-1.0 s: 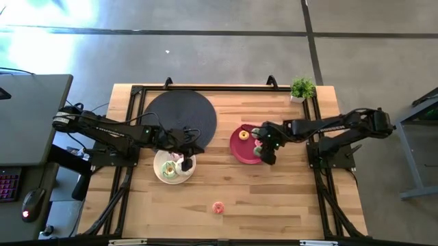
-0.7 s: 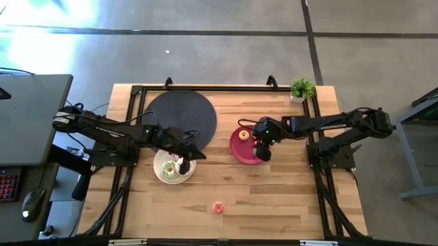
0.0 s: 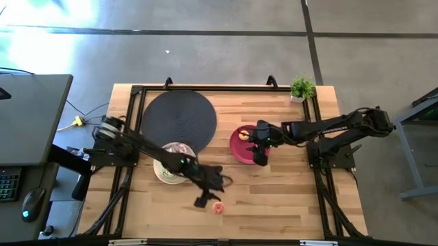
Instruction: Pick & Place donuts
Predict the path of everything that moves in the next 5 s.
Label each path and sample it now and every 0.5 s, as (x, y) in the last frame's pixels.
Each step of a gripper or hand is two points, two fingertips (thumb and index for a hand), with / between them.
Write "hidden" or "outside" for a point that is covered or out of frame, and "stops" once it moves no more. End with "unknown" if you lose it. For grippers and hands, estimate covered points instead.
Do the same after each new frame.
small pink donut: (218, 207) (222, 203) (225, 198) (237, 167) (242, 147) stops
robot's left gripper: (224, 193)/(221, 200) (223, 202)/(220, 208) (227, 196)/(227, 197) (243, 148)/(243, 149) (242, 143)/(242, 145) (233, 134)/(234, 141) (199, 118)/(200, 125) (179, 122)/(180, 129) (166, 125)/(166, 132) (171, 130)/(171, 136) (175, 133)/(175, 139)
robot's right gripper: (246, 150)/(247, 143) (247, 155)/(248, 148) (248, 154)/(248, 147) (259, 146)/(260, 140) (260, 147)/(261, 140) (260, 147)/(261, 140) (273, 143)/(274, 136) (291, 130)/(291, 122) (280, 131)/(280, 124) (278, 138)/(278, 132) (277, 138)/(277, 132)

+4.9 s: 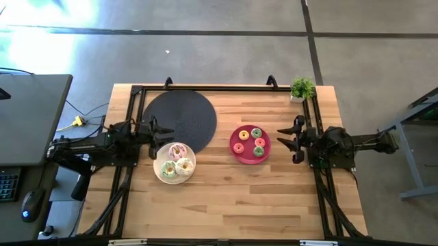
human hand: outside outside outside outside outside outside outside outside (1, 228)/(11, 220) (17, 209)/(29, 195) (18, 209)/(28, 195)

